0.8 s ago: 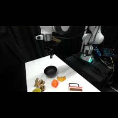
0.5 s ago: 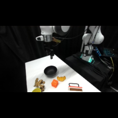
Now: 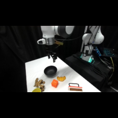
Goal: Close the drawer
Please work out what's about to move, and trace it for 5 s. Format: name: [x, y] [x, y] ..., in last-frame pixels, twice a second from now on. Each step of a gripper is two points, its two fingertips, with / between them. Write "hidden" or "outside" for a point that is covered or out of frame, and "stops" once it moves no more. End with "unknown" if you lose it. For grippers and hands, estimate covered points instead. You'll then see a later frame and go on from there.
gripper: [49, 58]/[54, 62] [55, 65]/[62, 68] [60, 69]/[68, 71] [65, 74]/[74, 75] [68, 79]/[78, 79] [71, 83]/[81, 84] [74, 88]/[83, 89] outside [71, 94]/[82, 96] [65, 88]/[76, 89] [60, 76]/[72, 79]

